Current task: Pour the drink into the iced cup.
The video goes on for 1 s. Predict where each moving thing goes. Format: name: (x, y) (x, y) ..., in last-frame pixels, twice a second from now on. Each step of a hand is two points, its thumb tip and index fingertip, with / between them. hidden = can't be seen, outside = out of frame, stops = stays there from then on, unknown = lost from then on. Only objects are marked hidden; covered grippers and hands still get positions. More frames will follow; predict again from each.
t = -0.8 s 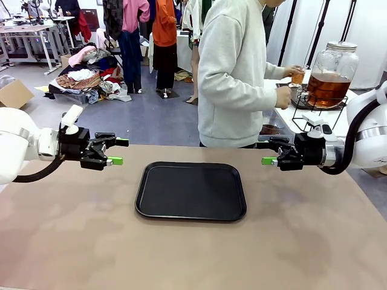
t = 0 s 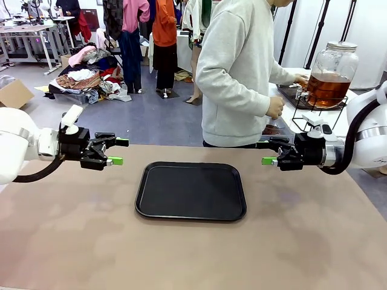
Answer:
human hand on the left: (284, 103)/(283, 108) (274, 105)/(273, 109) (268, 101)/(267, 105)
human hand on the right: (305, 83)/(309, 79) (286, 87)/(288, 83) outside

